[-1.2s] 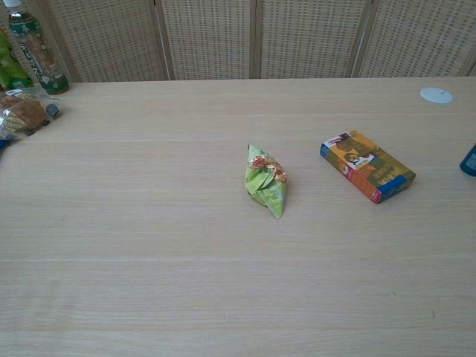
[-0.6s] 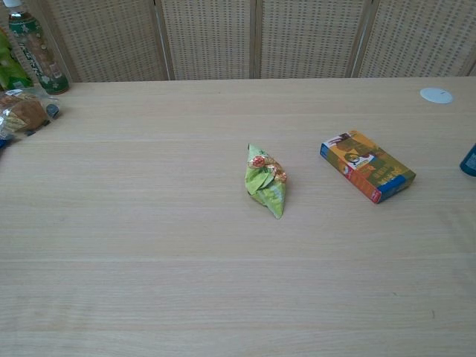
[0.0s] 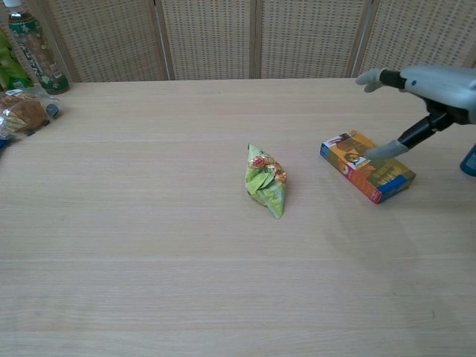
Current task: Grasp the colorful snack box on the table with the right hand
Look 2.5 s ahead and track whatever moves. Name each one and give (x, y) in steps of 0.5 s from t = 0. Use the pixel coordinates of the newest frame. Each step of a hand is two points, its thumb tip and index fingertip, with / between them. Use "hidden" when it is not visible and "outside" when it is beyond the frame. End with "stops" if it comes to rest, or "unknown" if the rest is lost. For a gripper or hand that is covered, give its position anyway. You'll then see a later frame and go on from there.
right robot hand: (364, 155)/(357, 82) (343, 173)/(338, 113) (348, 174)/(350, 119) (356, 178)/(363, 126) (366, 185)/(370, 130) (370, 183)/(370, 125)

